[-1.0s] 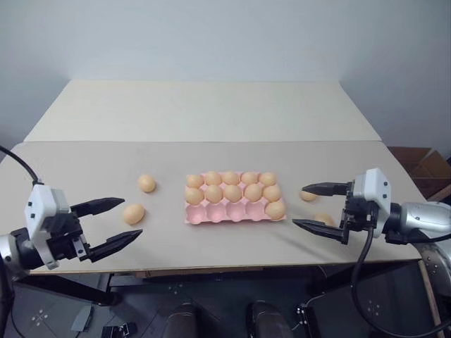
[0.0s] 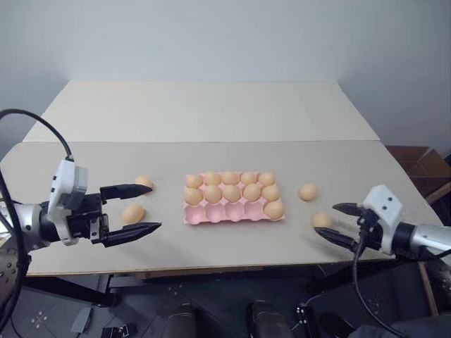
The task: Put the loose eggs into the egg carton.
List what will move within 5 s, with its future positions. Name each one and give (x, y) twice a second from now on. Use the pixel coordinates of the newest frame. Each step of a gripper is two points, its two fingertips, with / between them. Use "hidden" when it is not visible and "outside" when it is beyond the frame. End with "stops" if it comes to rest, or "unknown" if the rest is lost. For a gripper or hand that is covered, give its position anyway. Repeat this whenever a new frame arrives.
light brown egg: (322, 221) (322, 221) (271, 192) (252, 208) stops
light brown egg: (308, 192) (308, 192) hidden (308, 192) (308, 192) (308, 192) (308, 192) (282, 171) (265, 185) (249, 199) (235, 210)
left gripper: (153, 189)/(162, 224) (153, 193)/(162, 227) (151, 192)/(161, 227) (149, 189)/(161, 224) (119, 195)/(134, 227) (116, 199)/(132, 229) (125, 191)/(140, 224) (124, 192)/(140, 225) (113, 196)/(130, 227) (102, 201)/(120, 229) (89, 213)/(109, 237)
right gripper: (332, 206)/(314, 228) (327, 213)/(309, 222) (274, 183)/(259, 196) (258, 195)/(240, 208) (309, 185)/(292, 211) (323, 193)/(308, 218) (312, 187)/(292, 196) (288, 163)/(267, 177) (293, 173)/(275, 192) (298, 183)/(283, 207) (304, 202)/(295, 231)

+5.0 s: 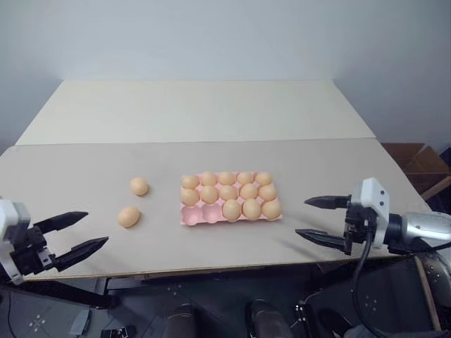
light brown egg: (131, 215) (134, 210) (138, 206) (167, 204) (214, 210) stops
light brown egg: (144, 184) (144, 184) (144, 184) (144, 184) (144, 184) (144, 184) (144, 184) (144, 184) (144, 184) (150, 187) (179, 199)
left gripper: (89, 213)/(109, 237) (108, 210)/(125, 226) (126, 206)/(141, 214) (162, 201)/(175, 210) (210, 200)/(220, 217) (161, 170)/(183, 193) (95, 197)/(121, 219) (113, 175)/(142, 187) (137, 177)/(159, 180) (146, 181)/(162, 186) (181, 190)/(193, 204)
right gripper: (304, 202)/(295, 231) (302, 198)/(292, 228) (301, 194)/(289, 225) (301, 192)/(287, 224) (302, 192)/(287, 223) (302, 192)/(287, 222) (300, 187)/(287, 217) (297, 184)/(284, 214) (296, 183)/(283, 213) (297, 186)/(283, 216) (298, 188)/(283, 218)

